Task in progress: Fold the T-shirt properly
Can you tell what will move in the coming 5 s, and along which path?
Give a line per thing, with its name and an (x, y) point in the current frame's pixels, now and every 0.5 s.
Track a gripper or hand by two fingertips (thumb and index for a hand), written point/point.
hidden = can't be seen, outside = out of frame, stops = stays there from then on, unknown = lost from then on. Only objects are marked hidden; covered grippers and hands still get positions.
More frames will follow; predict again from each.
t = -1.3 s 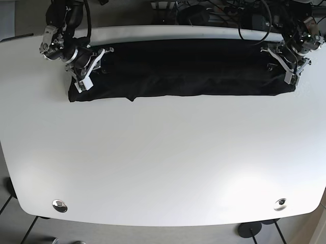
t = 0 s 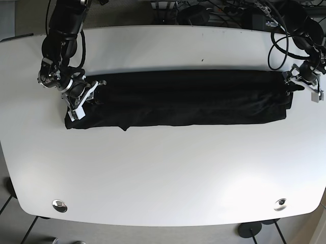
black T-shirt: (179, 99) (169, 99) (159, 99) (151, 100) stops
robot's left gripper: (299, 94)/(284, 98) (280, 98)/(278, 98) (207, 111)/(205, 110) (179, 123)/(164, 114) (236, 117)/(225, 113) (229, 98)/(225, 96) (229, 93)/(225, 91) (229, 93)/(225, 91) (229, 93)/(225, 92) (224, 123)/(219, 121) (225, 110)/(223, 110)
robot's right gripper: (101, 101)/(98, 102) (104, 101)/(101, 102) (104, 101)/(101, 102) (108, 101)/(105, 102) (109, 117)/(106, 118) (177, 104)/(170, 111) (176, 113)/(156, 123) (169, 120)/(168, 120) (156, 137)/(154, 138) (90, 140)/(71, 140) (76, 109)/(64, 103)

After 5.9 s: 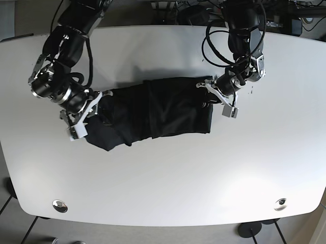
black T-shirt: (149, 110) (171, 110) (176, 110) (176, 110) (177, 110) (180, 111) (188, 114) (196, 118) (217, 117) (246, 113) (280, 105)
robot's left gripper: (202, 110)/(200, 110) (203, 110)/(201, 110) (221, 124)/(211, 121) (301, 98)/(291, 97) (267, 112)/(256, 107) (192, 99)/(190, 97) (209, 112)/(207, 111) (218, 162)/(209, 157) (234, 158)/(211, 156) (215, 131)/(191, 128) (301, 114)/(282, 110)
robot's right gripper: (108, 124)/(105, 124) (192, 117)/(190, 118) (197, 121)/(179, 130) (202, 106)/(185, 115) (209, 114)/(191, 122) (141, 154)/(136, 154) (143, 137)/(138, 139) (149, 107)/(144, 110) (169, 107)/(164, 111) (147, 119)/(141, 121) (147, 125)/(140, 127)

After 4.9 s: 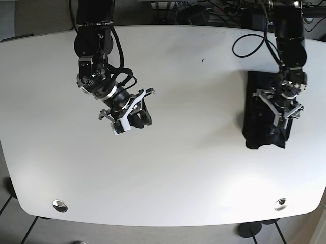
black T-shirt: (268, 109) (325, 89) stops
orange T-shirt with black lettering: hidden hidden hidden hidden hidden (160, 195) (163, 161) (163, 160) (167, 151) (184, 133) (194, 122)
robot's left gripper: (281, 121)/(261, 115) outside/(320, 102) (288, 143)/(270, 128) (240, 128)/(215, 117) (237, 58)/(209, 54) (235, 67)/(208, 62) (235, 109)/(205, 105) (201, 133)/(178, 128) (212, 118)/(211, 117) (250, 89)/(249, 89) (266, 84)/(265, 84)
robot's right gripper: (147, 124)/(141, 127) (148, 121)/(141, 123) (122, 124)/(115, 126) (110, 101)/(104, 104) (96, 60)/(90, 61) (100, 71)/(93, 72) (125, 112)/(108, 119) (126, 128)/(104, 136) (128, 130)/(106, 138) (165, 150)/(146, 160) (186, 140)/(169, 150)

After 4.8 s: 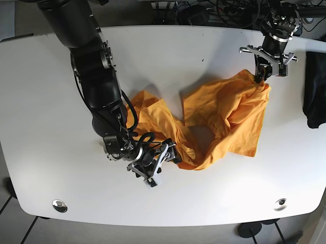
black T-shirt: (325, 89) (325, 89) (325, 89) (325, 89) (325, 89) (325, 89) (324, 147) hidden hidden hidden hidden
orange T-shirt with black lettering: (194, 122) (194, 123) (181, 143) (162, 180) (161, 163) (156, 132) (161, 106) (163, 102) (177, 101) (210, 100) (232, 99)
hand on the left: outside outside outside outside outside (315, 132)/(321, 120) (320, 183)/(324, 174) outside outside outside outside
robot's left gripper: (263, 84)/(262, 84) (266, 85)/(265, 85) (270, 134)/(269, 134) (256, 221)/(254, 221) (227, 202)/(225, 201) (279, 140)/(262, 136) (223, 127)/(206, 119) (182, 96)/(166, 85) (206, 86)/(205, 86) (282, 85)/(281, 85) (285, 91)/(284, 90)
robot's right gripper: (178, 160)/(160, 169) (180, 135)/(176, 137) (116, 185)/(114, 186) outside (107, 198)/(104, 199) (150, 88)/(148, 89) (158, 96)/(140, 110) (129, 135)/(108, 146) (127, 144)/(106, 154) (194, 146)/(178, 155) (194, 131)/(190, 133)

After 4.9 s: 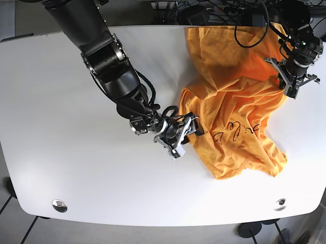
orange T-shirt with black lettering: (237, 99) (209, 101) (194, 101) (199, 101) (202, 101) (202, 101) (202, 101) (198, 105) (190, 133) (151, 155) (126, 158)
robot's left gripper: (285, 90)/(284, 90) (293, 124)/(292, 124) (273, 130)/(266, 126) (283, 132)/(266, 124) (299, 85)/(283, 82) (246, 63)/(231, 52) (219, 49)/(206, 36) (235, 54)/(234, 53) (298, 115)/(297, 115) outside (217, 167)/(201, 160)
robot's right gripper: (199, 132)/(185, 139) (142, 132)/(141, 132) (119, 82)/(110, 84) (120, 142)/(97, 146) (143, 140)/(124, 143) (138, 137)/(133, 138) (136, 137)/(135, 137) (130, 137)/(129, 137) (93, 180)/(92, 180) outside (84, 223)/(83, 223)

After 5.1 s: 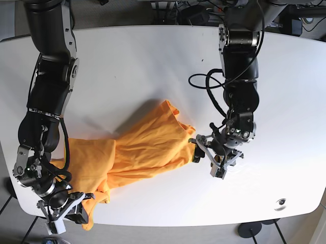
orange T-shirt with black lettering: (125, 158) (126, 158) (144, 161) (176, 197) (188, 211) (181, 128) (187, 108) (190, 101) stops
robot's left gripper: (215, 169)/(199, 165) (199, 164)/(185, 162) (201, 154)/(201, 154) outside outside (288, 108)/(287, 108) (302, 64)/(298, 63) (310, 98)/(295, 96) (315, 117)/(300, 116) (321, 135)/(301, 142) (293, 142)/(275, 146)
robot's right gripper: (85, 221)/(83, 222) (85, 217)/(83, 217) (84, 220)/(83, 220) outside (57, 234)/(56, 234) (75, 107)/(74, 107) (85, 73)/(79, 73) (82, 118)/(58, 117) (90, 143)/(71, 137) (106, 140)/(99, 139) (103, 139)/(102, 139)

